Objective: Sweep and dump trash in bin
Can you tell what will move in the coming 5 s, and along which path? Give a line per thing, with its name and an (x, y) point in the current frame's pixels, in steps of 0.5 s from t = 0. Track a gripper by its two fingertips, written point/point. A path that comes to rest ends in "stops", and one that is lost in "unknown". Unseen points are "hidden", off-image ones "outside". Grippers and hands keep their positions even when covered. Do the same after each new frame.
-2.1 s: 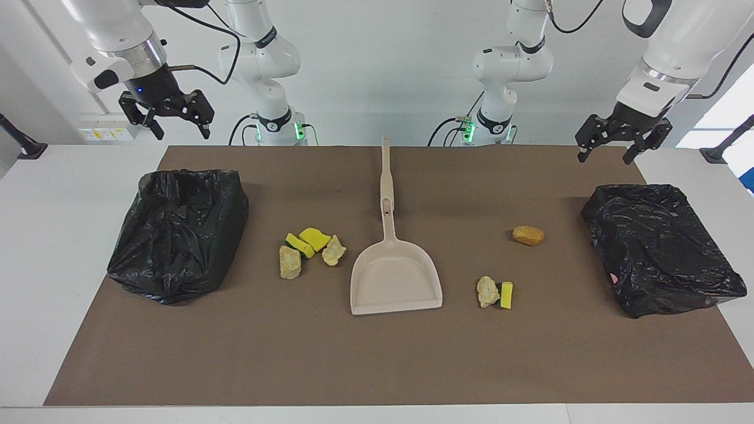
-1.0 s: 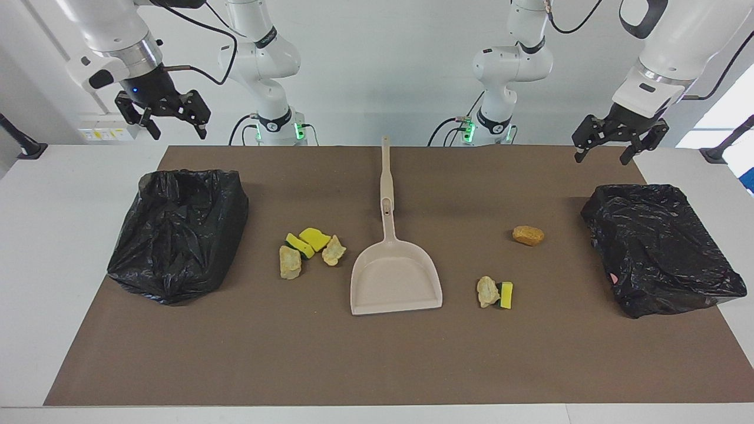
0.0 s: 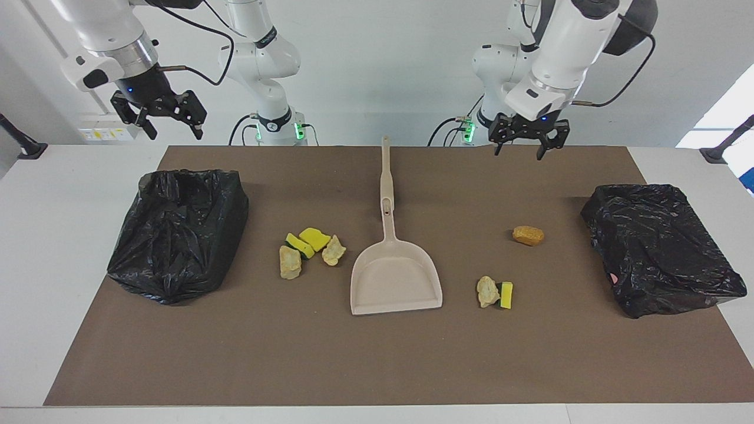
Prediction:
beige hand brush: (386, 179) (386, 179) (386, 179) (386, 179) (386, 179) (385, 181) (383, 185) (404, 175) (459, 188) (512, 207) (540, 213)
robot's left gripper: (498, 153)/(538, 157) (437, 144)/(472, 148) (396, 133)/(428, 137) (373, 145)/(401, 148) (373, 150)/(400, 153) (372, 157)/(395, 158) (378, 161)/(386, 161) (398, 146)/(406, 146) (443, 158)/(452, 155) (491, 186)/(499, 181) (522, 193)/(530, 189)
robot's right gripper: (156, 137)/(199, 137) (158, 138)/(201, 138) (172, 150)/(214, 148) (191, 168)/(232, 165) (203, 179)/(243, 176) (230, 202)/(270, 199) (233, 204)/(272, 202) (235, 206)/(274, 204) (267, 216)/(305, 215) (334, 217)/(369, 218) (377, 220)/(410, 219)

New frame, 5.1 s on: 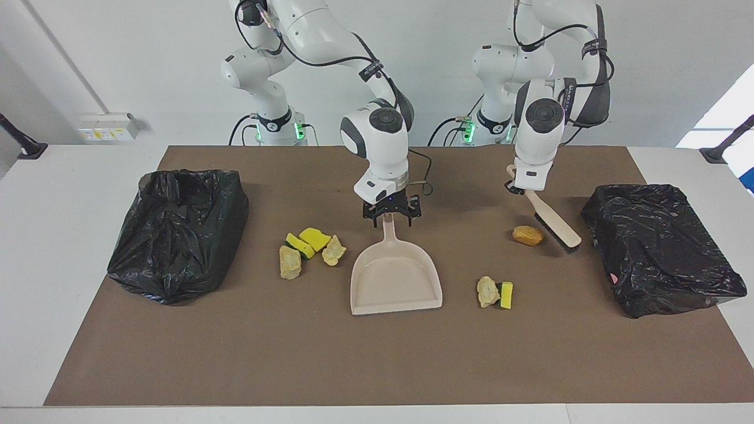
beige dustpan: (395, 271) (395, 271) (395, 271) (393, 270) (391, 259) (389, 247) stops
beige hand brush: (548, 214) (545, 214) (537, 215) (528, 221) (528, 237) (530, 253) (535, 265) (546, 282) (528, 285) (501, 280) (451, 252)
brown bread roll: (528, 236) (528, 236) (523, 236) (514, 238) (510, 242) stops
pale bread piece: (488, 291) (488, 291) (488, 291) (488, 291) (488, 291) (488, 291) (488, 291) (488, 291) (488, 291) (471, 284) (416, 261)
yellow sponge piece: (505, 294) (505, 294) (505, 294) (505, 294) (505, 294) (505, 294) (505, 294) (505, 294) (505, 294) (486, 289) (434, 258)
robot's left gripper: (522, 193)/(529, 188) (520, 192)/(528, 188) (515, 191)/(523, 188) (506, 198)/(514, 195) (507, 214)/(515, 212) (506, 227)/(515, 225) (522, 234)/(531, 234) (539, 248)/(549, 249) (524, 250)/(534, 252) (490, 242)/(499, 246) (454, 216)/(462, 221)
robot's right gripper: (377, 225)/(409, 224) (376, 227)/(403, 227) (376, 224)/(400, 223) (381, 223)/(392, 223) (357, 210)/(367, 206) (342, 218)/(348, 210) (333, 228)/(338, 219) stops

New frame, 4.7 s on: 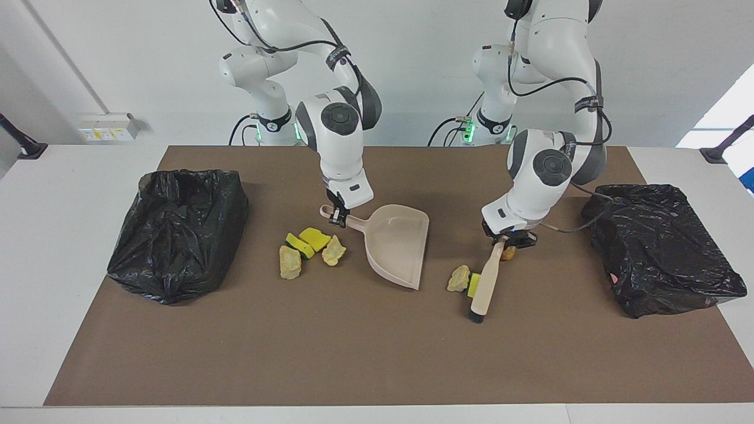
beige dustpan: (390, 241) (384, 243) (383, 243) (383, 243) (383, 243) (383, 243) (383, 243) (383, 243) (385, 245) (389, 245) (374, 244)
beige hand brush: (488, 276) (427, 237) (474, 232) (538, 232) (531, 237) (508, 241) (466, 236) (422, 230) (418, 224) (441, 204) (436, 180)
brown bread roll: (507, 245) (507, 245) (507, 245) (507, 245) (500, 246) (492, 247) (450, 245) (405, 241) (398, 239) (401, 239) (386, 236)
pale bread piece: (459, 279) (387, 249) (386, 249) (385, 249) (385, 249) (385, 249) (385, 249) (382, 249) (378, 250) (381, 251) (367, 250)
yellow sponge piece: (474, 285) (408, 240) (406, 239) (405, 239) (405, 239) (405, 239) (402, 237) (395, 233) (387, 230) (389, 230) (373, 228)
robot's left gripper: (476, 235)/(485, 240) (441, 206)/(448, 211) (451, 188)/(459, 192) (533, 201)/(543, 201) (526, 209)/(535, 208) (474, 212)/(482, 212) (434, 204)/(442, 205) (417, 199)/(426, 202) (421, 197)/(429, 199) (439, 180)/(448, 180) (427, 149)/(436, 149)
robot's right gripper: (342, 227)/(345, 218) (338, 228)/(341, 219) (337, 229)/(340, 220) (337, 229)/(340, 220) (337, 229)/(340, 220) (337, 229)/(340, 220) (337, 229)/(340, 220) (337, 230)/(340, 221) (341, 233)/(344, 224) (342, 233)/(345, 224) (325, 235)/(328, 225)

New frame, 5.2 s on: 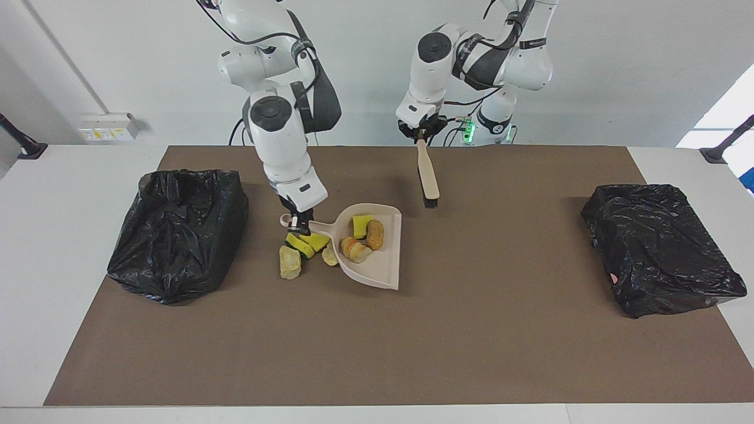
beige dustpan: (362, 243) (313, 240) (264, 235) (187, 217) (138, 207) (132, 203) (114, 191) (104, 184) (102, 182) (149, 198) (212, 221)
beige hand brush: (426, 168) (403, 154) (399, 153) stops
brown bread roll: (375, 234) (327, 232) (280, 226) (207, 211) (171, 208) (186, 221) (187, 221) (187, 221) (187, 221) hidden hidden
pale bread piece: (356, 250) (306, 249) (257, 243) (180, 225) (140, 215) (155, 223) (157, 228) stops
yellow sponge piece: (362, 226) (314, 223) (267, 218) (194, 202) (157, 194) (162, 198) (148, 191) (146, 199) (150, 213) stops
robot's left gripper: (414, 141)/(422, 141) (392, 130)/(399, 130) (391, 131)/(398, 131) (388, 133)/(395, 133) (388, 135)/(396, 134) (380, 139)/(403, 136) (394, 160)/(422, 157) (442, 185)/(476, 185) (500, 185)/(539, 186) (567, 160)/(611, 163) (580, 137)/(623, 142)
robot's right gripper: (305, 235)/(308, 225) (243, 235)/(246, 224) (176, 229)/(181, 217) (107, 205)/(113, 194) (66, 183)/(73, 172) (68, 174)/(76, 164) (38, 154)/(47, 144) (38, 146)/(46, 135) (31, 141)/(40, 130) (90, 160)/(101, 151) (159, 174)/(171, 167)

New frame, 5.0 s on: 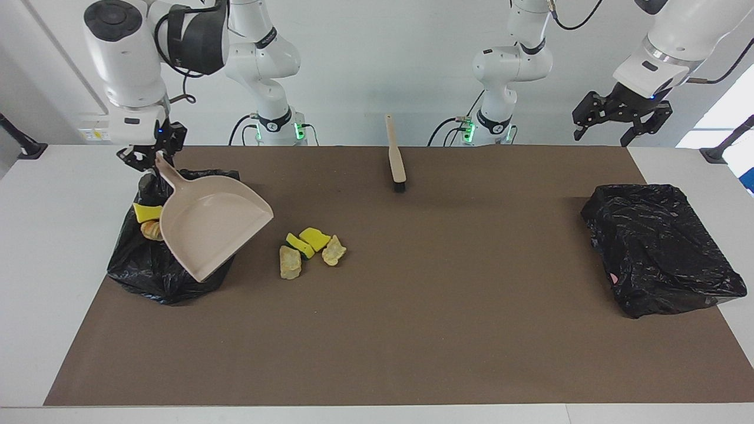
beige dustpan: (210, 220) (285, 241) (355, 254) (392, 266) (405, 276) stops
robot's left gripper: (580, 138)/(623, 143) (591, 132)/(634, 137) (592, 133)/(635, 137) (590, 133)/(634, 137) (591, 132)/(634, 137) (590, 132)/(634, 137) (592, 134)/(635, 138) (590, 136)/(634, 141) (581, 142)/(625, 148) (527, 166)/(570, 173) (460, 189)/(499, 195)
robot's right gripper: (157, 174)/(169, 166) (244, 188)/(256, 183) (332, 200)/(344, 197) (384, 213)/(395, 213) (394, 228)/(411, 227) (380, 211)/(415, 210) (374, 175)/(406, 174) (382, 148)/(411, 146) (383, 127)/(411, 128) (381, 132)/(407, 133) (383, 132)/(403, 133)

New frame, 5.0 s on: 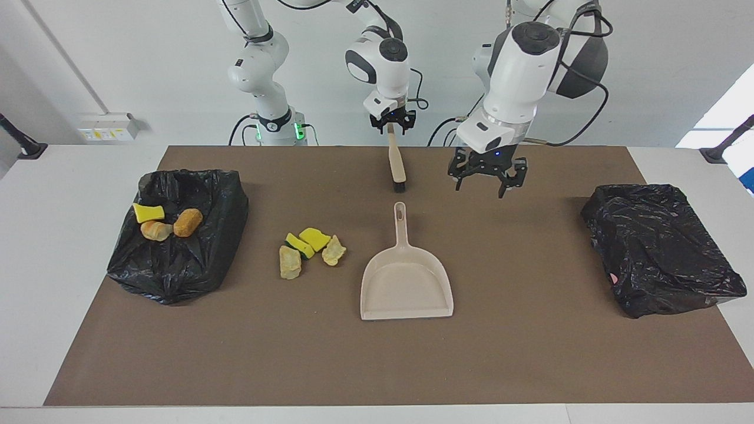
beige dustpan: (405, 277) (405, 277) (405, 277) (405, 277) (403, 277) (401, 279) (415, 274) (419, 262) (415, 252) (407, 238) (402, 225)
beige hand brush: (396, 157) (396, 157) (391, 157) (376, 157) (333, 166) (291, 180) (265, 204) (262, 228) (268, 235) (282, 235) (298, 230)
pale bread piece: (290, 263) (290, 263) (290, 263) (290, 263) (290, 263) (290, 263) (290, 263) (290, 263) (291, 263) (297, 262) (312, 258)
yellow sponge piece: (299, 246) (299, 246) (299, 246) (299, 246) (299, 246) (299, 246) (299, 246) (299, 246) (300, 246) (306, 244) (319, 239)
yellow sponge piece: (315, 238) (315, 238) (315, 238) (315, 238) (315, 238) (315, 238) (315, 238) (315, 238) (315, 238) (318, 237) (330, 233)
robot's left gripper: (462, 188)/(501, 195) (406, 216)/(440, 222) (396, 229)/(429, 235) (388, 231)/(420, 237) (395, 233)/(414, 237) (401, 235)/(413, 238) (432, 231)/(443, 235) (445, 223)/(453, 230) (447, 219)/(454, 227) (443, 212)/(447, 221) (440, 205)/(442, 214)
robot's right gripper: (383, 132)/(403, 133) (384, 135)/(400, 136) (388, 135)/(395, 135) (378, 130)/(386, 131) (335, 135)/(343, 136) (286, 146)/(294, 147) (257, 177)/(266, 176) (255, 200)/(264, 198) (263, 203)/(272, 203) (281, 202)/(289, 202) (304, 198)/(313, 198)

